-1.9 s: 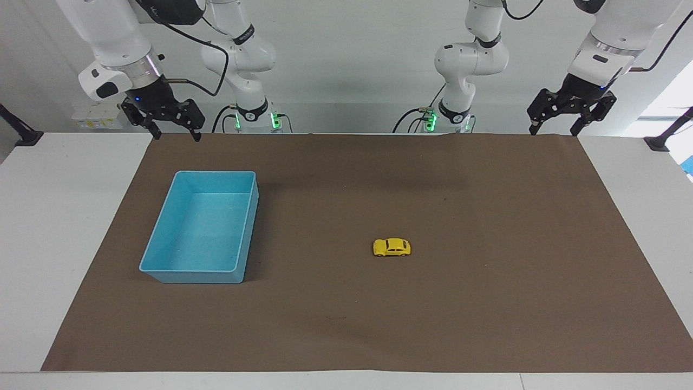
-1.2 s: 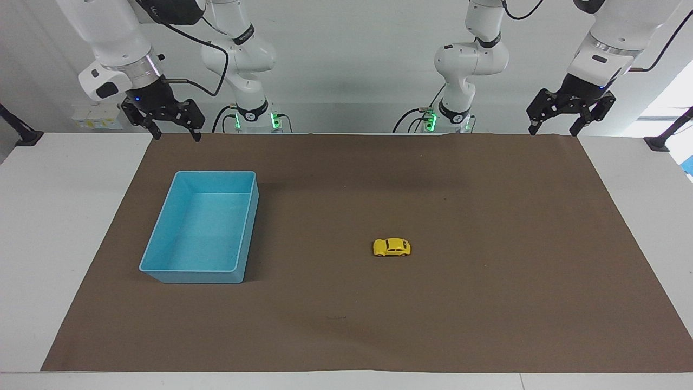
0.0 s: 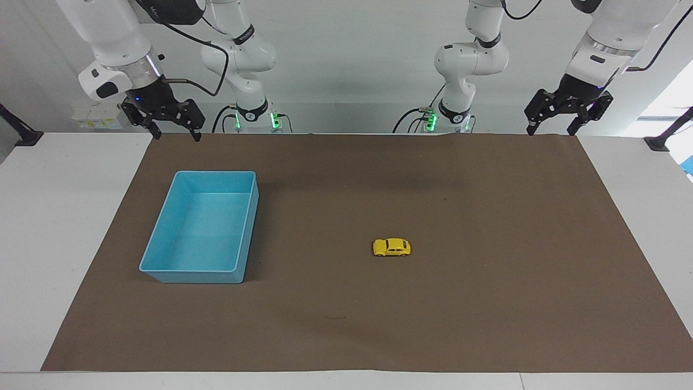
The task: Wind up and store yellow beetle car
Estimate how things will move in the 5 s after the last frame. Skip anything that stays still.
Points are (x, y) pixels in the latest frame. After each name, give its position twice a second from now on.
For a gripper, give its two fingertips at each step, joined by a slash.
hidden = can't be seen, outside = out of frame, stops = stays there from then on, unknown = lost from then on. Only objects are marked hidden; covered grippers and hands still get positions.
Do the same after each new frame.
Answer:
robot's left gripper: (532, 132)/(570, 132) (536, 137)/(566, 127) (539, 141)/(557, 124) (541, 143)/(549, 120) (547, 144)/(545, 119) (541, 159)/(536, 132) (529, 190)/(520, 163) (491, 213)/(481, 185) (452, 235)/(441, 208) (432, 246)/(418, 219) (412, 249)/(400, 222)

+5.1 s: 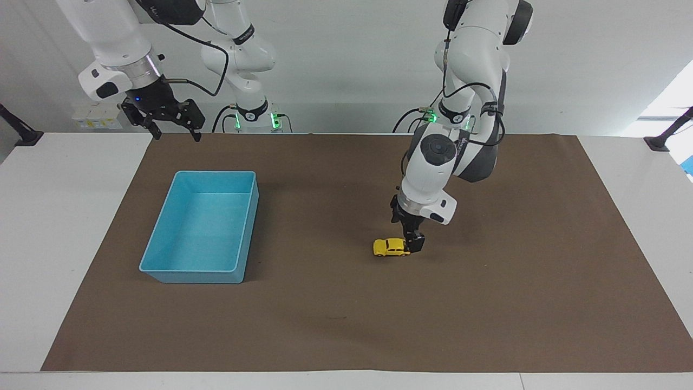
yellow beetle toy car: (392, 247) (392, 247) (391, 246) (392, 245) (398, 245) (439, 245) (457, 246) (457, 246) (430, 246) (334, 249) (272, 254)
robot's left gripper: (408, 250)/(396, 224) (400, 259)/(389, 232) (396, 256)/(386, 231) (392, 251)/(388, 238) (401, 250)/(396, 238) (441, 251)/(437, 238) (463, 253)/(459, 240) (463, 253)/(458, 240) (470, 263)/(460, 236) (478, 262)/(467, 234) (478, 262)/(467, 234)

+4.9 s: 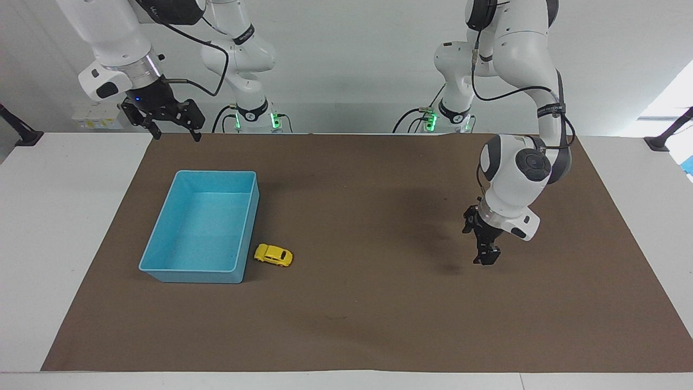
robot's left gripper: (478, 262)/(467, 234) (487, 265)/(474, 237) (496, 259)/(486, 231) (503, 242)/(509, 217) (502, 228)/(524, 213) (515, 217)/(546, 211) (517, 207)/(552, 205) (524, 181)/(561, 180) (533, 147)/(571, 147) (529, 141)/(568, 143) (531, 141)/(568, 142)
robot's right gripper: (160, 136)/(197, 139) (160, 136)/(197, 139) (160, 136)/(197, 139) (160, 136)/(197, 139) (161, 133)/(198, 136) (165, 135)/(202, 137) (181, 144)/(215, 152) (206, 161)/(232, 176) (218, 188)/(234, 209) (241, 215)/(246, 240) (264, 229)/(259, 256)

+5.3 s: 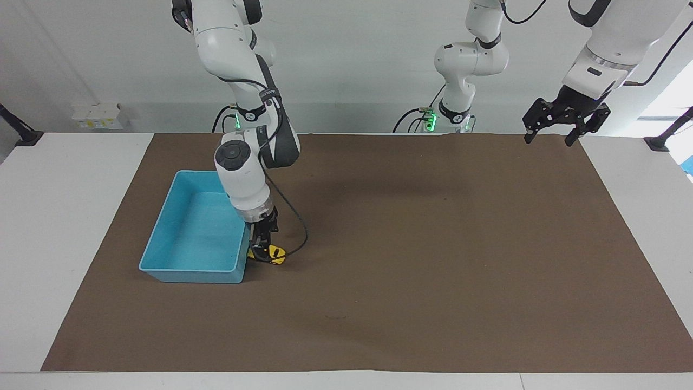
yellow beetle toy car: (266, 253) (266, 253) (266, 253) (266, 253) (270, 254) (277, 255) (285, 252) (280, 236) (274, 218) (267, 204) (248, 193)
robot's right gripper: (274, 233)/(267, 259) (277, 240)/(271, 266) (274, 242)/(268, 268) (270, 244)/(263, 269) (271, 250)/(267, 266) (283, 250)/(281, 264) (289, 247)/(288, 260) (282, 230)/(285, 242) (274, 211)/(282, 221) (266, 197)/(278, 205) (246, 187)/(260, 192)

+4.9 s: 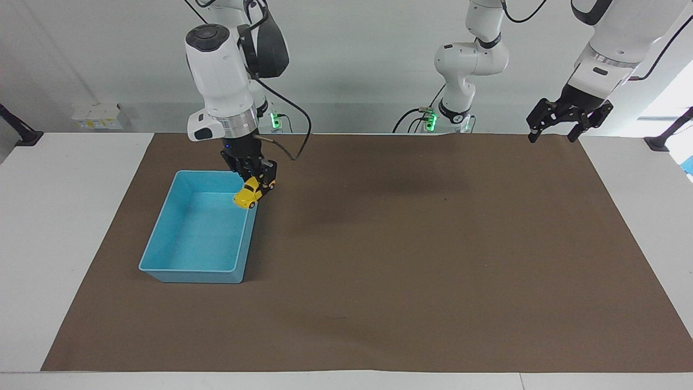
yellow beetle toy car: (252, 192) (224, 195) (197, 192) (185, 188) (182, 185) (191, 206) (198, 217) (205, 223) (209, 224) (212, 223) (215, 222)
robot's right gripper: (251, 186)/(265, 192) (222, 190)/(237, 194) (193, 186)/(210, 189) (174, 180)/(192, 181) (178, 179)/(196, 180) (186, 199)/(203, 199) (191, 211)/(208, 210) (199, 220)/(215, 219) (204, 219)/(219, 218) stops

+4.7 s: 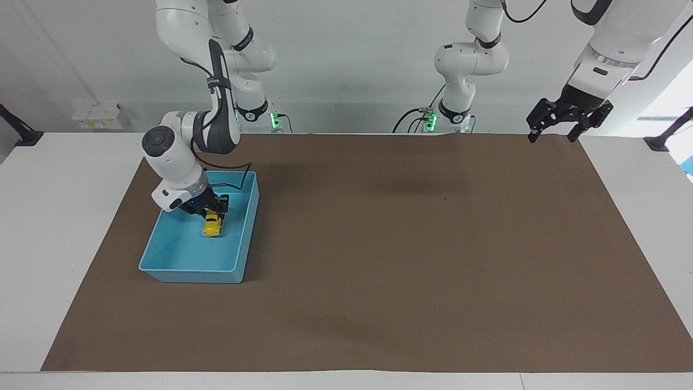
robot's right gripper: (207, 217)/(221, 217) (207, 217)/(225, 216) (200, 221)/(231, 218) (185, 221)/(218, 219) (168, 206)/(203, 205) (156, 184)/(191, 186) (148, 156)/(183, 160) (141, 136)/(177, 140) (132, 124)/(169, 129) stops

